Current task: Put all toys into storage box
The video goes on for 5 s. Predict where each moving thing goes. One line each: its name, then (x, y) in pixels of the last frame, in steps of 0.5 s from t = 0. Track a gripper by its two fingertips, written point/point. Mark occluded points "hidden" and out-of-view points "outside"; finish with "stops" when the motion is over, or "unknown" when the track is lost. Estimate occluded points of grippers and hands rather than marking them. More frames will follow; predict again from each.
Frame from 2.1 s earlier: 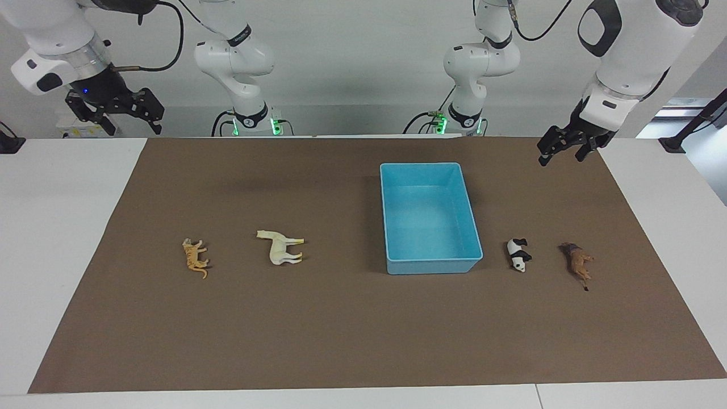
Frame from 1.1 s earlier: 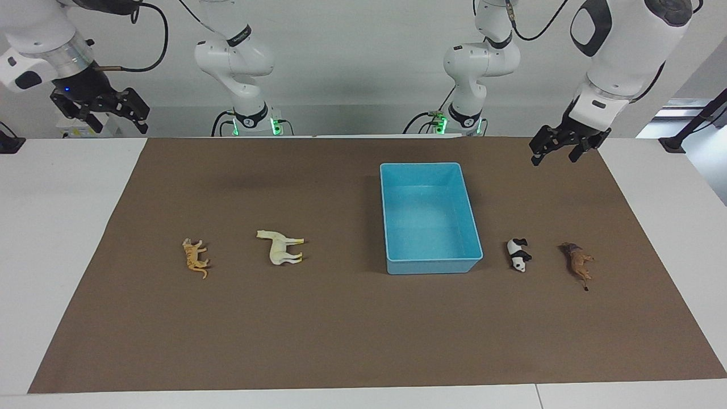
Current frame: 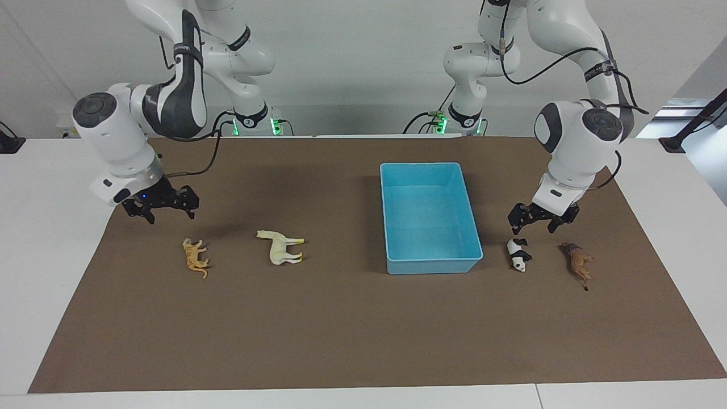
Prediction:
orange toy tiger: (195, 257) (195, 257) (195, 257) (195, 257) (196, 257) (195, 250) (184, 218) (187, 209) (304, 194) (387, 191) (426, 202)
black and white toy panda: (518, 254) (518, 254) (518, 254) (524, 256) (528, 255) (530, 247) (464, 212) (420, 215) (403, 218) stops
robot's left gripper: (518, 233)/(551, 231) (517, 250)/(548, 244) (514, 256)/(544, 249) (517, 257)/(534, 253) (520, 257)/(534, 253) (536, 239)/(552, 235) (460, 205)/(477, 201) (429, 200)/(462, 190) (539, 212)/(573, 204) (593, 237)/(625, 229) (572, 253)/(601, 247)
robot's right gripper: (155, 223)/(192, 218) (176, 247)/(211, 237) (172, 258)/(206, 246) (180, 261)/(209, 253) (188, 259)/(205, 255) (191, 256)/(202, 252) (178, 218)/(191, 214) (189, 209)/(203, 206) (297, 197)/(310, 197) (403, 180)/(415, 181) (406, 194)/(426, 198)

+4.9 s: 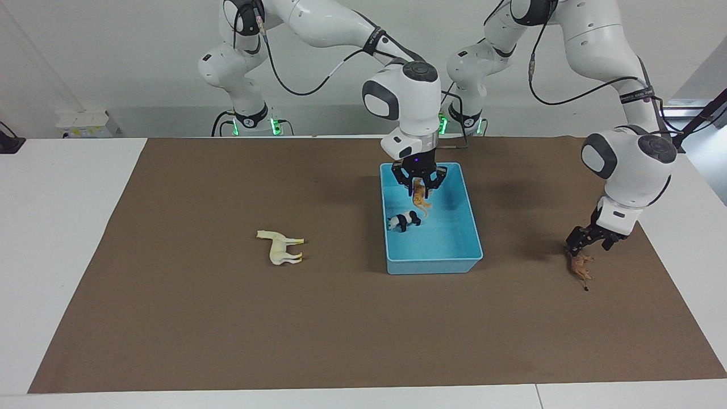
orange toy tiger: (420, 198) (441, 214) stops
cream toy horse: (281, 248) (281, 248) (281, 248) (281, 248) (281, 248) (280, 248) (275, 242) (270, 219) (299, 205) (425, 189) (429, 217)
brown toy lion: (579, 262) (579, 261) (579, 261) (579, 261) (580, 260) (571, 255) (487, 233) (434, 239) (418, 242) stops
robot's left gripper: (576, 253)/(606, 247) (562, 250)/(590, 245) (565, 250)/(593, 244) (569, 253)/(587, 249) (579, 254)/(591, 251) (564, 244)/(578, 241) (470, 223)/(484, 219) (440, 211)/(471, 201) (520, 206)/(555, 197) (546, 157)/(582, 148) (546, 158)/(581, 150)
robot's right gripper: (411, 195)/(426, 197) (366, 189)/(399, 199) (287, 230)/(321, 238) (268, 241)/(300, 246) (261, 244)/(292, 248) (266, 250)/(294, 252) (266, 240)/(281, 241) (260, 207)/(277, 209) (339, 192)/(356, 192) (419, 195)/(434, 194) (398, 187)/(430, 192)

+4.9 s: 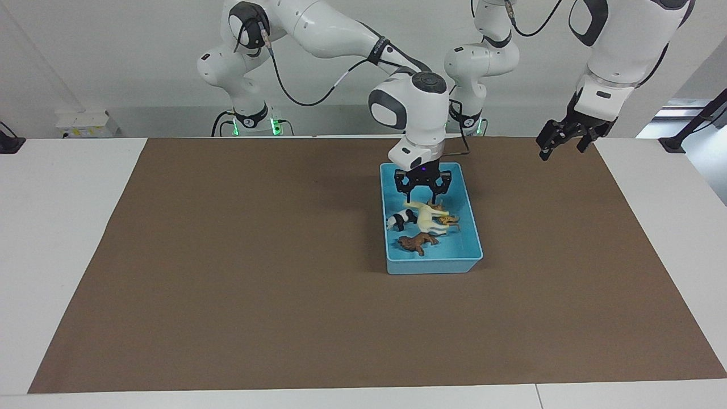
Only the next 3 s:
robot's right gripper: (402, 193)/(431, 197) (309, 167)/(348, 175) (162, 192)/(206, 195) (130, 169)/(172, 170) (120, 138)/(162, 138) stops

